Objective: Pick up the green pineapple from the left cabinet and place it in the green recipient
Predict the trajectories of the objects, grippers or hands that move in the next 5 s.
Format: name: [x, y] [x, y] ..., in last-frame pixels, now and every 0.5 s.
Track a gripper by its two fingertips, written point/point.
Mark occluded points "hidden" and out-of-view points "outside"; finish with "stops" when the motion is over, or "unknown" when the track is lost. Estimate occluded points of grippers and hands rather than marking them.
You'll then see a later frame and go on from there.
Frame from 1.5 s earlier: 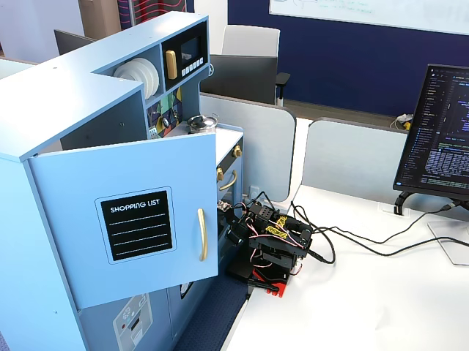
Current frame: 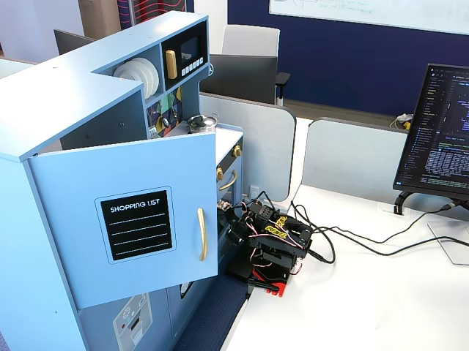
black robot gripper: [206, 233]/[208, 229] [204, 242]/[205, 238] [194, 242]/[195, 238] [187, 233]/[188, 227] [178, 232]/[178, 222] [170, 235]/[170, 219] [162, 235]/[161, 217] [155, 234]/[154, 215] [149, 230]/[147, 213] [145, 229]/[143, 215] [142, 227]/[141, 218]

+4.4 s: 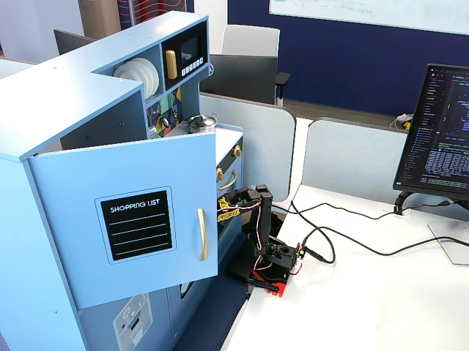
black robot gripper: [145, 230]/[144, 214] [142, 227]/[141, 218] [141, 227]/[140, 219] [148, 225]/[147, 217] [174, 219]/[173, 211] [188, 194]/[190, 186] [180, 177]/[184, 168] [168, 163]/[174, 153] [172, 164]/[178, 155] [188, 175]/[192, 167] [197, 181]/[201, 175]

